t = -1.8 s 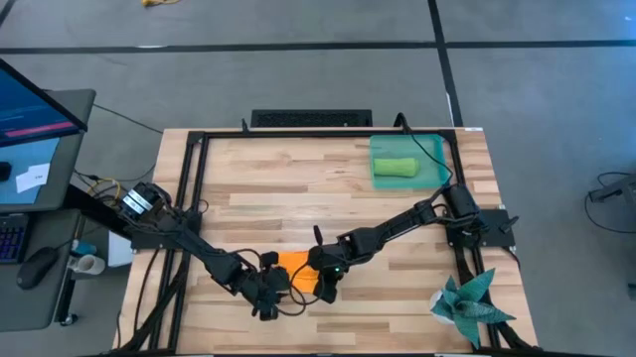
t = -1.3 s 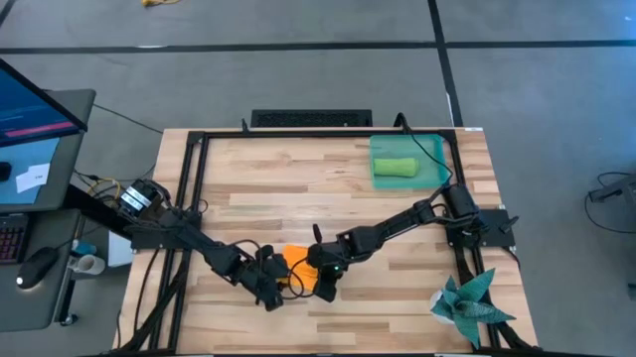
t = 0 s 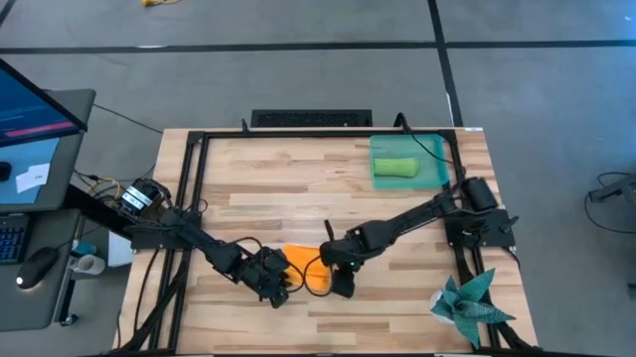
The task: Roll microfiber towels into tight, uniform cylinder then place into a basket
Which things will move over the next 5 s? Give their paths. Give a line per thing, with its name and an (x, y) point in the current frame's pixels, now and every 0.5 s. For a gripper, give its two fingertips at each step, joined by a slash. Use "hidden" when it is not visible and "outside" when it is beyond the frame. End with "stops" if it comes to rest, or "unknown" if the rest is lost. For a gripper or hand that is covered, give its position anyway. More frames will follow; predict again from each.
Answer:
robot's left gripper: (285, 275)/(289, 282) (286, 273)/(290, 281) (287, 273)/(291, 280) (291, 276)/(293, 284) (294, 284)/(294, 294) (302, 272)/(302, 281) (297, 267)/(300, 275) stops
robot's right gripper: (337, 284)/(339, 274) (316, 299)/(315, 288) (317, 276)/(317, 275) (320, 277)/(320, 276) (323, 275)/(323, 274) (323, 274)/(323, 274) (323, 279)/(324, 277) (325, 277)/(326, 270) (337, 267)/(337, 260) (323, 283)/(321, 275) (323, 282)/(319, 269)

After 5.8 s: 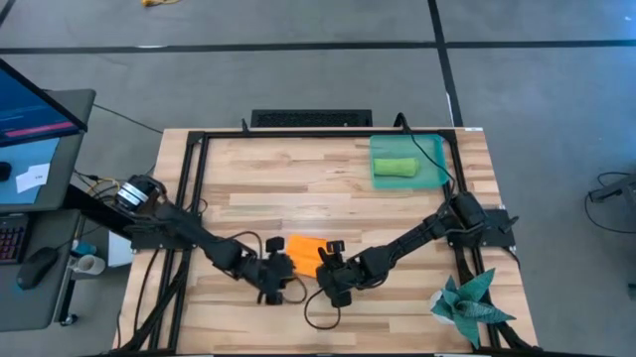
orange microfiber towel: (309, 257) (309, 257) (309, 257) (310, 256) (306, 279) (304, 298) stops
robot's left gripper: (297, 268)/(297, 278) (291, 269)/(288, 278) (294, 258)/(291, 271) (293, 259)/(292, 265) (285, 298)/(285, 299) (281, 304)/(281, 306) (283, 301)/(283, 303) (285, 297)/(285, 299) (283, 296)/(283, 304) (281, 301)/(278, 309) (291, 302)/(290, 308)
robot's right gripper: (326, 279)/(325, 266) (326, 279)/(325, 266) (326, 279)/(325, 267) (327, 281)/(326, 271) (328, 307)/(328, 305) stops

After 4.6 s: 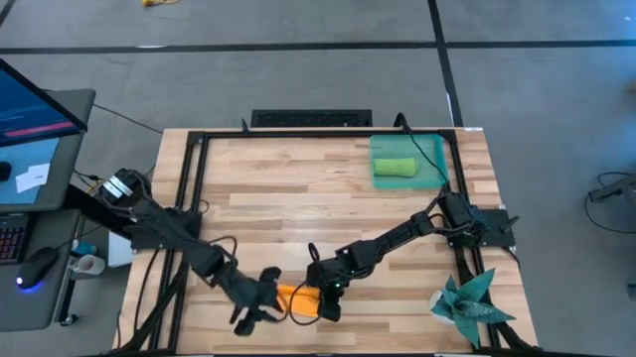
orange microfiber towel: (301, 300) (302, 300) (303, 300) (307, 296) (307, 293) (309, 291) (311, 289) stops
robot's left gripper: (283, 309)/(280, 318) (292, 298)/(291, 304) (291, 297)/(291, 301) (295, 293)/(296, 298) (296, 292)/(297, 296) stops
robot's right gripper: (324, 309)/(324, 308) (324, 310)/(324, 308) (322, 314)/(323, 307) (329, 294)/(330, 281) (318, 310)/(317, 301) (326, 295)/(327, 294) (327, 289)/(327, 288) (326, 289)/(327, 288) (326, 294)/(327, 289) (337, 282)/(338, 273) (325, 285)/(325, 276)

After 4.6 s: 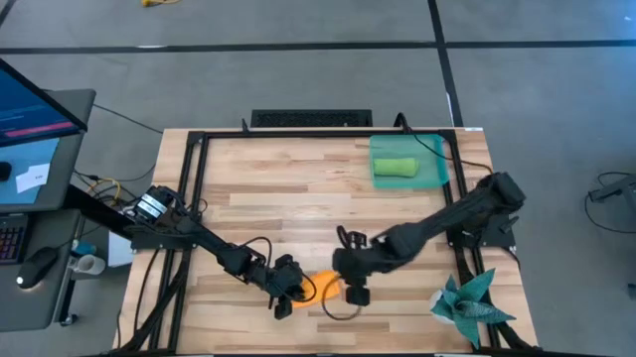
orange microfiber towel: (315, 288) (314, 288) (313, 289) (312, 289) (311, 289) (316, 286) (329, 273) (347, 247) (375, 204) (401, 167) (407, 160)
robot's left gripper: (300, 293)/(301, 297) (301, 293)/(301, 297) (301, 293)/(301, 297) (304, 292)/(304, 297) (298, 285)/(298, 290) (286, 291)/(286, 296) (275, 302)/(275, 307) (276, 302)/(275, 307) (276, 302)/(275, 307) (287, 295)/(286, 299) (297, 270)/(296, 271)
robot's right gripper: (339, 279)/(339, 270) (325, 285)/(324, 275) (314, 288)/(312, 271) (317, 293)/(317, 279) (321, 289)/(321, 285) (320, 286)/(319, 285) (332, 268)/(333, 268) (343, 248)/(343, 248) (368, 198)/(368, 198) (404, 164)/(405, 163) (409, 156)/(409, 156)

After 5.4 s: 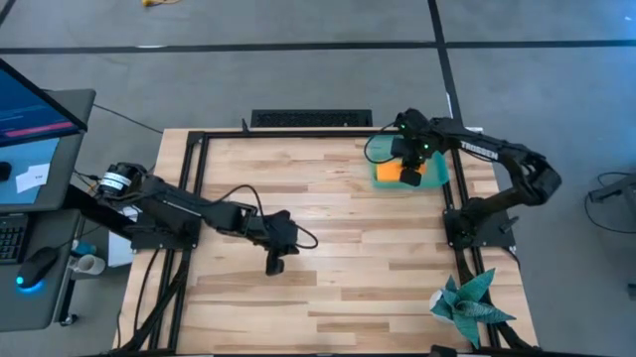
robot's left gripper: (300, 253)/(300, 253) (298, 251)/(298, 251) (297, 251)/(297, 251) (299, 244)/(299, 244) (294, 212)/(294, 213) (278, 214)/(278, 215) (264, 213)/(264, 213) (257, 210)/(257, 210) (256, 205)/(256, 205) (249, 201)/(249, 201) (247, 193)/(247, 193)
robot's right gripper: (402, 166)/(402, 165) (394, 175)/(394, 174) (394, 178)/(395, 172) (394, 178)/(396, 167) (394, 173)/(397, 161) (391, 215)/(388, 200) (403, 232)/(398, 217) stops

